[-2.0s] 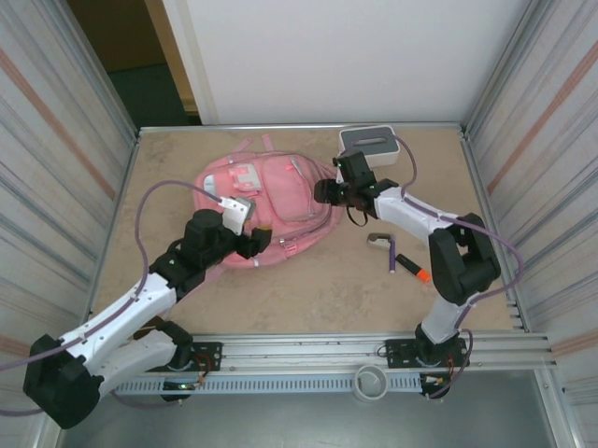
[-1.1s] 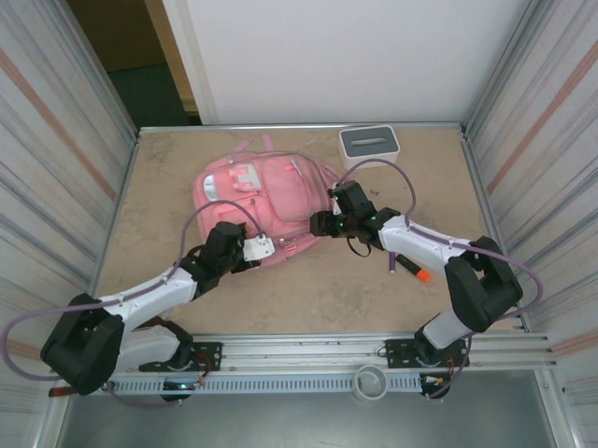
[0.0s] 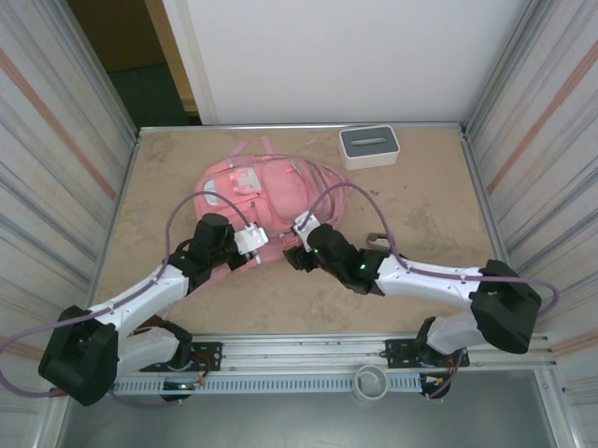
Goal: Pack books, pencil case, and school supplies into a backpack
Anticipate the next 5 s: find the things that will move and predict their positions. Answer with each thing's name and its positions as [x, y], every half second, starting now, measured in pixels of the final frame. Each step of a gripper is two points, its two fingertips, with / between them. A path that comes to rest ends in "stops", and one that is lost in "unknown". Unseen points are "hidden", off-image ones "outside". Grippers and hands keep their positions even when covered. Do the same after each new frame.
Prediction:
robot's left gripper: [257, 236]/[258, 238] [256, 236]/[257, 238] [257, 235]/[258, 237] [257, 236]/[258, 238] [258, 235]/[259, 237] [255, 232]/[256, 234] [259, 223]/[268, 241] [289, 232]/[293, 244] [279, 234]/[280, 236] [270, 232]/[274, 241] [296, 223]/[303, 245]
robot's right gripper: [287, 243]/[305, 230] [277, 251]/[294, 234] [278, 242]/[288, 230] [283, 234]/[287, 231] [290, 232]/[290, 231] [329, 219]/[329, 219] [325, 223]/[325, 223] [309, 232]/[309, 232] [324, 225]/[324, 225] [324, 219]/[324, 219] [322, 220]/[322, 220]

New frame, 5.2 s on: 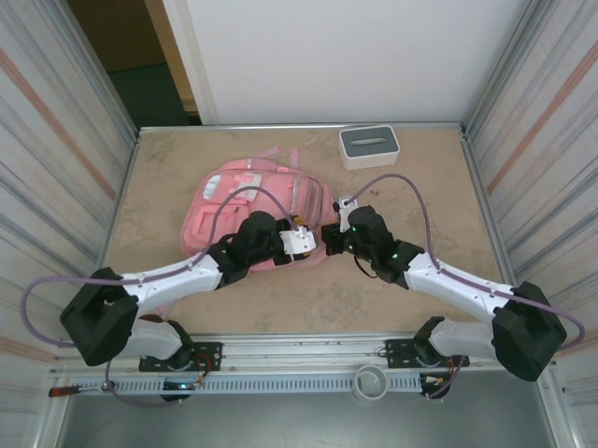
robot's left gripper: [306, 223]/[311, 243] [296, 231]/[297, 235] [266, 224]/[274, 240] [300, 226]/[306, 248] [289, 232]/[290, 234] [266, 229]/[268, 231] [263, 227]/[267, 233] [286, 220]/[295, 239] [295, 227]/[298, 232] [288, 231]/[288, 232] [287, 233]/[288, 234]
robot's right gripper: [322, 223]/[322, 223] [323, 223]/[323, 223] [318, 215]/[318, 215] [320, 216]/[320, 216] [319, 219]/[319, 219] [314, 216]/[314, 216] [319, 213]/[319, 213] [317, 214]/[317, 214] [319, 214]/[319, 214] [311, 220]/[311, 220] [305, 228]/[308, 227]

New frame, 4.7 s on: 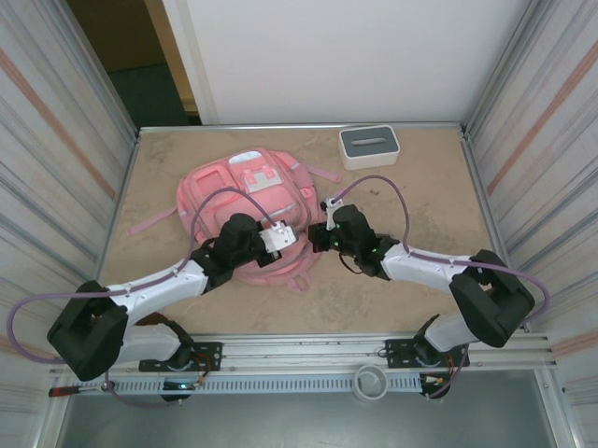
pink backpack: [251, 215] [251, 215] [251, 215] [253, 218] [257, 220] [257, 221] [260, 220] [263, 219] stops
robot's left gripper: [288, 232]/[288, 233] [287, 233]/[287, 234] [276, 232]/[276, 233] [272, 229]/[277, 239] [283, 226]/[290, 242] [279, 229]/[280, 231] [268, 230]/[269, 232] [265, 231]/[266, 233] [269, 225]/[276, 240] [249, 208]/[269, 229] [222, 218]/[244, 215]
robot's right gripper: [309, 224]/[309, 224] [304, 229]/[307, 228] [311, 222]/[311, 222] [308, 220]/[309, 220] [296, 229]/[297, 229] [300, 224]/[300, 224] [309, 208]/[310, 208] [313, 199]/[313, 199] [337, 190]/[349, 193] [336, 194]/[354, 198] [322, 200]/[329, 202]

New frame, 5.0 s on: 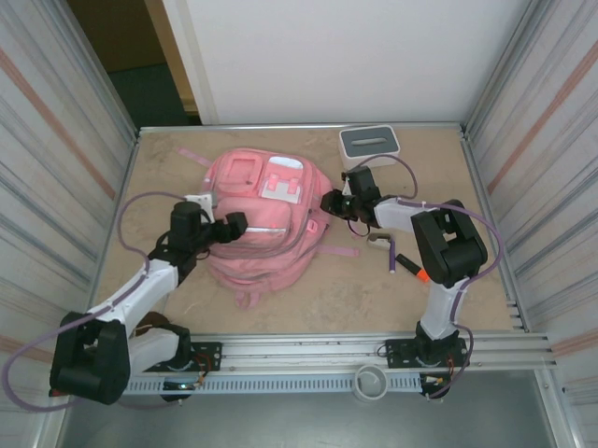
pink backpack: [264, 217] [256, 207] [250, 201] [248, 198] [248, 197] [249, 196] [250, 196] [251, 196] [260, 199] [268, 202] [274, 203]
robot's left gripper: [223, 218]/[245, 215] [233, 195]/[255, 189] [201, 182]/[231, 176] [205, 217]/[238, 216] [211, 213]/[235, 212] [215, 212]/[226, 211] [218, 211]/[224, 211] [220, 213]/[223, 212] [235, 221]/[240, 221] [240, 224]/[244, 224] [233, 222]/[235, 222]
robot's right gripper: [323, 200]/[329, 202] [314, 225]/[315, 225] [269, 236]/[283, 235] [281, 216]/[297, 215] [286, 219]/[302, 218] [293, 218]/[309, 218] [307, 207]/[326, 212] [309, 204]/[314, 206] [328, 210]/[331, 211] [329, 211]/[331, 212] [338, 207]/[340, 207]

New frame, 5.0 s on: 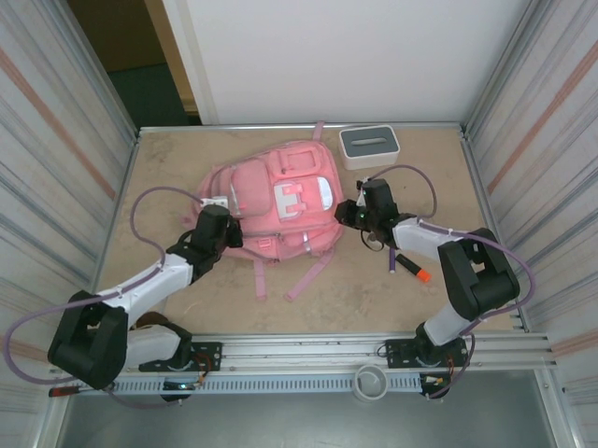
robot's left gripper: [233, 222]/[235, 222] [247, 233]/[248, 233] [269, 235]/[270, 235] [269, 235]/[271, 235] [251, 230]/[253, 230] [248, 232]/[249, 232] [239, 234]/[240, 234] [274, 236]/[275, 237] [290, 230]/[291, 231] [284, 232]/[285, 233] [267, 232]/[268, 233]
robot's right gripper: [338, 207]/[340, 208] [330, 188]/[334, 189] [323, 202]/[343, 206] [320, 226]/[326, 227] [327, 218]/[327, 218] [330, 215]/[330, 215] [329, 212]/[329, 212] [317, 191]/[323, 192] [319, 205]/[338, 208] [302, 225]/[315, 227] [310, 224]/[310, 224]

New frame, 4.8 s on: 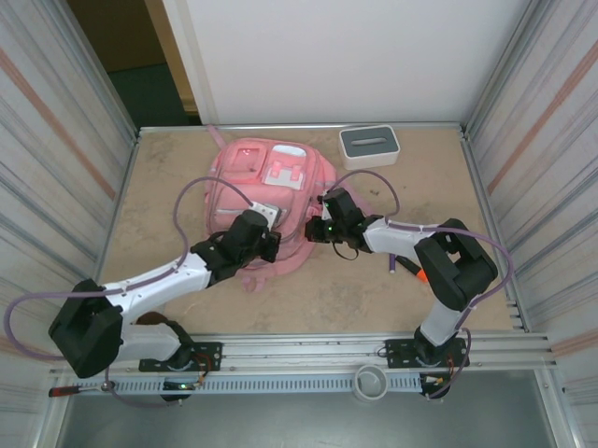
robot's left gripper: [278, 232]/[279, 233] [244, 227]/[245, 227] [254, 234]/[256, 234] [283, 234]/[284, 235] [281, 233]/[282, 234] [248, 233]/[249, 233] [233, 230]/[236, 230] [226, 210]/[252, 217] [280, 200]/[301, 220] [274, 194]/[294, 212] [269, 188]/[288, 202]
robot's right gripper: [306, 226]/[306, 226] [319, 215]/[319, 215] [319, 203]/[319, 203] [323, 195]/[337, 198] [319, 221]/[321, 221] [321, 216]/[321, 216] [319, 217]/[319, 217] [324, 214]/[339, 215] [351, 208]/[376, 213] [357, 210]/[382, 217] [361, 220]/[386, 226]

